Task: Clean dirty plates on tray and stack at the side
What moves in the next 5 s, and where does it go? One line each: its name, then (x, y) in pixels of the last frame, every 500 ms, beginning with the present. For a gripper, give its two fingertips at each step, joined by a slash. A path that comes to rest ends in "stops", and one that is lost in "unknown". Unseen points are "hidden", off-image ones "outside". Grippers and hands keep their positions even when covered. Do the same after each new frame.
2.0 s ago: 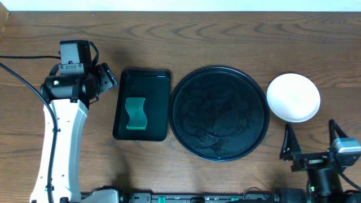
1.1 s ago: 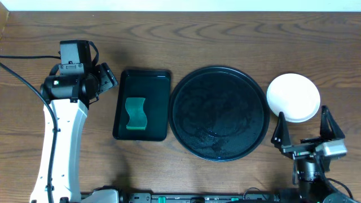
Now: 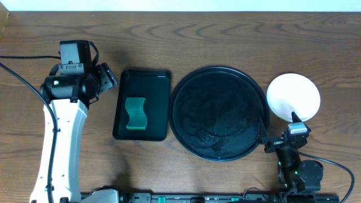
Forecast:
robot's left gripper: (84, 88)/(107, 76) (84, 88)/(107, 76) (84, 88)/(107, 76) (84, 88)/(107, 76) (84, 88)/(107, 76) (77, 86)/(101, 74) (63, 91)/(90, 77) (49, 114)/(78, 100) (53, 139)/(81, 127) (79, 165)/(103, 153) (78, 163)/(102, 151)

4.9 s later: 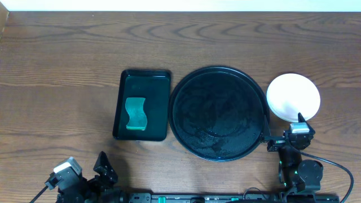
robot's left gripper: (79, 165)/(103, 153) (60, 141)/(86, 132) (45, 130)/(74, 126) (65, 110)/(91, 110) (78, 107)/(102, 106) (89, 109)/(110, 106) (98, 118)/(119, 113) (102, 115)/(127, 116) (104, 114)/(128, 116) (98, 116)/(123, 115) (98, 116)/(122, 115)

